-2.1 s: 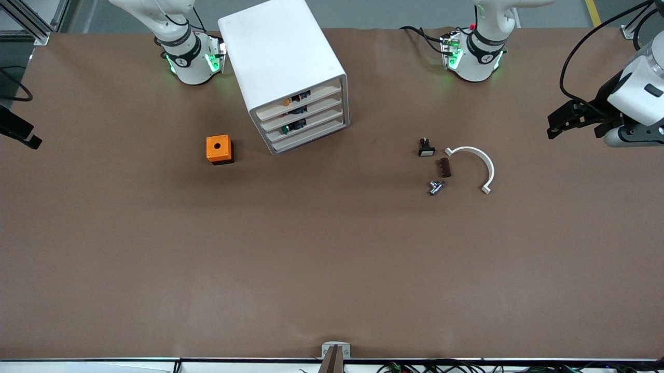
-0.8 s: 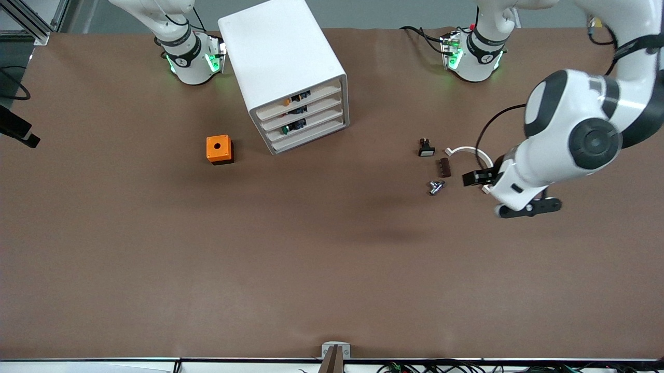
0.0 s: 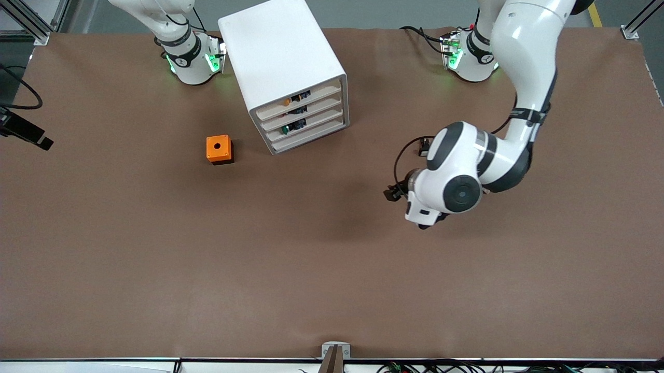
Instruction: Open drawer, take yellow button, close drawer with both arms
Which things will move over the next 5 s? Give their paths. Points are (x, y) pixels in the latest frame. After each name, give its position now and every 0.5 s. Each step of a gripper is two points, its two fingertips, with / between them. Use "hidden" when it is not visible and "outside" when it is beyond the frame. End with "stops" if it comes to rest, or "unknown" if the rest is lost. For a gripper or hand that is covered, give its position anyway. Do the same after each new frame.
yellow push button: (297, 97) (297, 97) (297, 97) (297, 97) (297, 97) (297, 97) (297, 98) (303, 108) (317, 135) (317, 142) (317, 142)
white drawer: (284, 63) (284, 63) (284, 63) (284, 63) (284, 63) (284, 63) (284, 63) (290, 76) (305, 110) (306, 117) (306, 117)
robot's left gripper: (390, 188)/(416, 172) (349, 167)/(369, 147) (337, 151)/(348, 125) (332, 135)/(335, 107) (327, 129)/(323, 106) (322, 113)/(319, 95) (316, 99)/(315, 90) (320, 105)/(319, 101) (336, 139)/(336, 136) (341, 157)/(341, 140) (373, 193)/(376, 164)
robot's right gripper: (11, 133)/(49, 146) (36, 133)/(68, 150) (54, 134)/(83, 154) (87, 135)/(113, 158) (123, 133)/(146, 160) (154, 130)/(175, 159) (179, 128)/(200, 157) (204, 132)/(222, 162) (241, 137)/(257, 166) (286, 131)/(303, 158) (307, 129)/(323, 154)

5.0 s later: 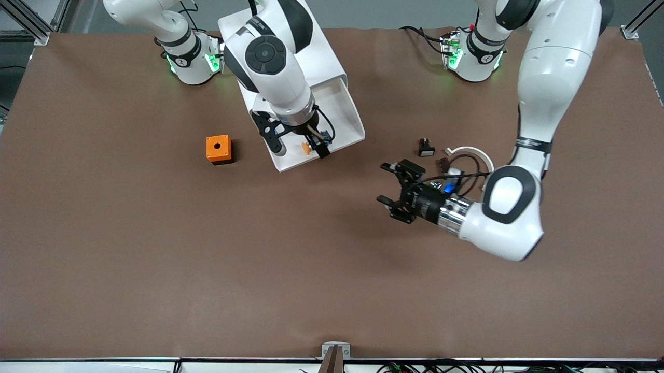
yellow push button: (317, 142) (317, 142) (312, 145) (286, 154) (216, 172) (154, 191) (95, 210) (97, 232) (116, 239) (128, 242) (134, 242)
robot's left gripper: (377, 195)/(380, 166) (413, 209)/(419, 178) (427, 220)/(434, 188) (435, 223)/(449, 193) (417, 222)/(444, 203) (392, 209)/(423, 197) (378, 212)/(411, 202) (373, 212)/(406, 204) (371, 216)/(403, 208) (358, 211)/(390, 204) (347, 204)/(379, 199)
robot's right gripper: (307, 129)/(323, 154) (311, 128)/(326, 150) (314, 137)/(321, 148) (289, 147)/(297, 158) (217, 163)/(227, 173) (141, 185)/(154, 192) (90, 202)/(103, 206) (95, 228)/(107, 230) (114, 235)/(125, 236) (125, 238)/(136, 238) (127, 240)/(140, 240)

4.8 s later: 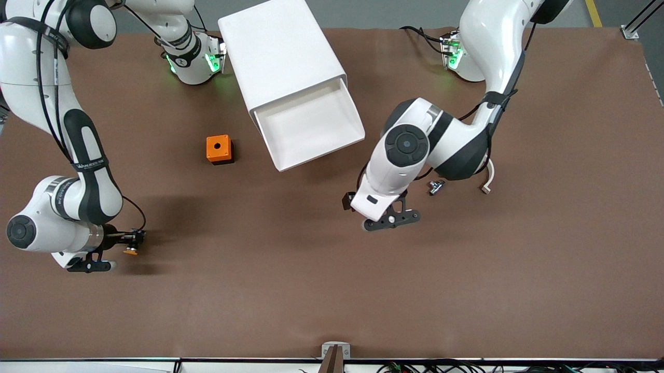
white drawer: (306, 117) (306, 117) (306, 117) (303, 111) (294, 90) (287, 69) (284, 63) stops
robot's left gripper: (354, 209)/(386, 203) (338, 196)/(369, 191) (330, 183)/(360, 177) (321, 163)/(350, 158) (302, 140)/(331, 136) (293, 123)/(321, 120) (290, 116)/(318, 113) (303, 139)/(332, 133) (365, 192)/(395, 179) (431, 216)/(461, 199) (473, 206)/(507, 190)
robot's right gripper: (128, 239)/(140, 239) (116, 245)/(137, 244) (84, 235)/(116, 232) (66, 212)/(103, 210) (40, 177)/(82, 177) (25, 159)/(68, 164) (17, 150)/(58, 157) stops

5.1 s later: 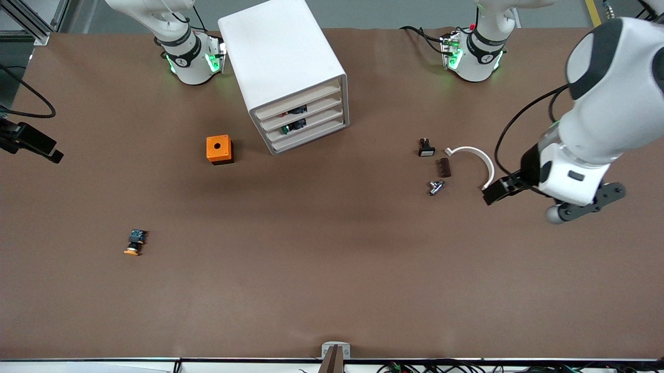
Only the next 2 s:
robot's left gripper: (487, 201)/(522, 186) (532, 175)/(571, 162) (555, 153)/(598, 148) (563, 127)/(607, 121) (557, 123)/(601, 118)

